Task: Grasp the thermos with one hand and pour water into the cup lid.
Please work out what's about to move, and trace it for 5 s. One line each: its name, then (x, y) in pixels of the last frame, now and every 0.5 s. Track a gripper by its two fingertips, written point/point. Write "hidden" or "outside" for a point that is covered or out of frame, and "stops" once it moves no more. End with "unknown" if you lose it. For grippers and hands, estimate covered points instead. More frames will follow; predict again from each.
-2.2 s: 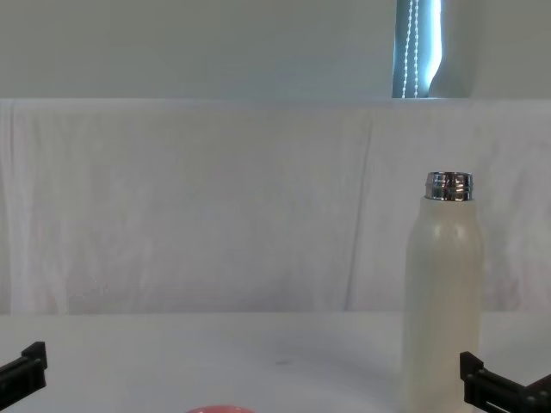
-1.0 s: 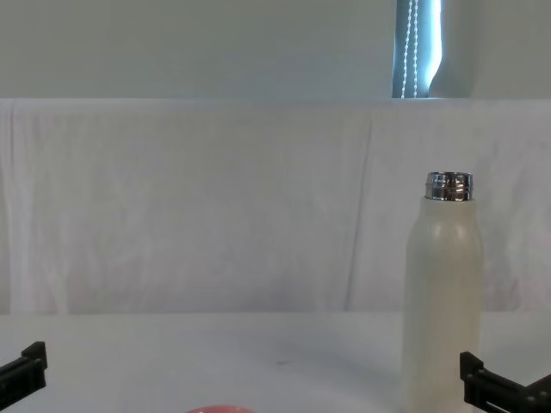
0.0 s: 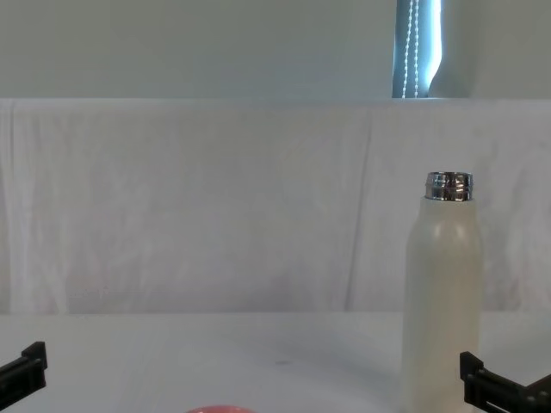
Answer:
cream thermos bottle: (443, 305) (443, 305) (443, 305) (443, 305) (443, 305) (443, 305) (443, 305) (443, 305) (443, 305) (439, 303) (432, 301)
right gripper: (466, 365)/(549, 350) (466, 365)/(549, 350) (461, 365)/(547, 349) (457, 365)/(543, 348) (463, 349)/(540, 333) (469, 334)/(537, 318) (460, 332)/(524, 318) (447, 334)/(509, 321) (435, 336)/(495, 325) (422, 330)/(483, 319) (411, 326)/(472, 315)

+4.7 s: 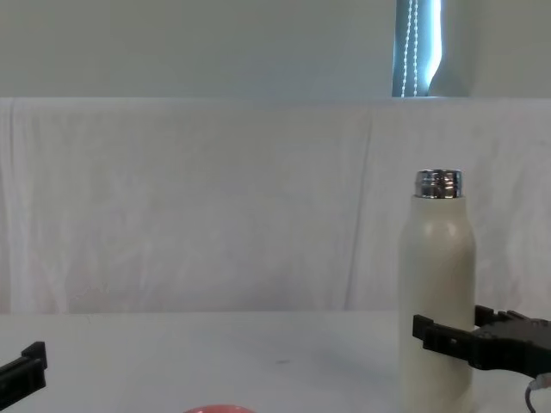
cream thermos bottle: (437, 302) (429, 301) (434, 301) (436, 300) (436, 300) (437, 299) (437, 298) (436, 289) (431, 274) (435, 254) (442, 257)
right gripper: (418, 326)/(479, 316) (407, 325)/(468, 315) (405, 331)/(467, 321) (401, 329)/(460, 321) (398, 327)/(457, 320) (398, 327)/(456, 320) (398, 325)/(456, 318) (395, 316)/(455, 308) (393, 308)/(457, 291) (400, 299)/(468, 270) (412, 311)/(482, 265)

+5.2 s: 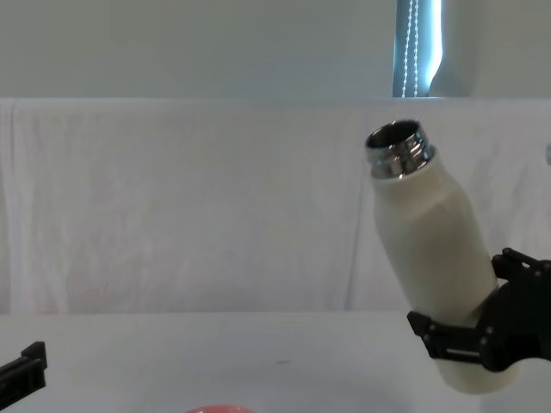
cream thermos bottle: (441, 264) (456, 286) (441, 286) (409, 281) (381, 282) (368, 294) (354, 306) (344, 316) (341, 325) (336, 334) (334, 342)
right gripper: (414, 322)/(485, 267) (430, 343)/(501, 285) (421, 350)/(489, 280) (400, 345)/(454, 262) (384, 344)/(425, 252) (379, 352)/(412, 257) (375, 359)/(399, 263) (373, 365)/(389, 266) (373, 371)/(384, 270) (373, 376)/(379, 274) (375, 380)/(376, 279)

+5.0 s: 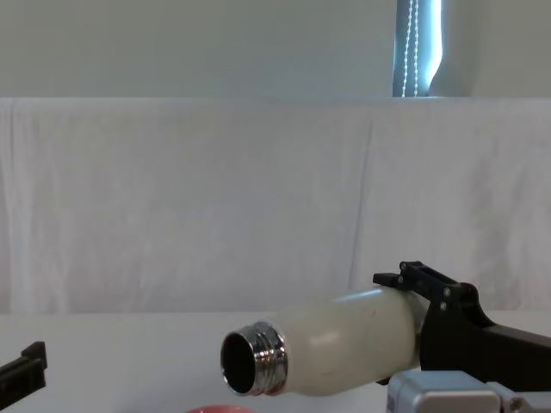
cream thermos bottle: (334, 342) (334, 342) (333, 340) (331, 339) (329, 339) (327, 339) stops
right gripper: (375, 380)/(376, 279) (377, 379)/(376, 278) (377, 376)/(375, 274) (375, 375)/(372, 272) (374, 374)/(369, 271) (373, 373)/(367, 271) (372, 372)/(365, 270) stops

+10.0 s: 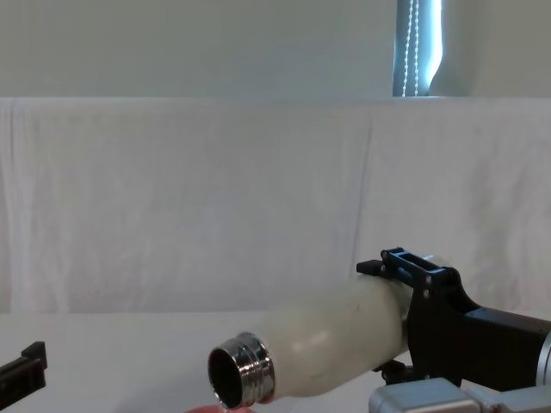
cream thermos bottle: (321, 337) (321, 337) (321, 338) (321, 339) (324, 320) (332, 291) (367, 237) (416, 213) (473, 216) (492, 240) (480, 266)
right gripper: (370, 370)/(360, 268) (370, 370)/(360, 268) (370, 370)/(360, 268) (370, 371)/(360, 269) (362, 361)/(365, 261) (354, 344)/(376, 247) (363, 305)/(417, 223) (391, 285)/(463, 222) (436, 276)/(513, 236) (451, 285)/(524, 264) (440, 302)/(508, 287)

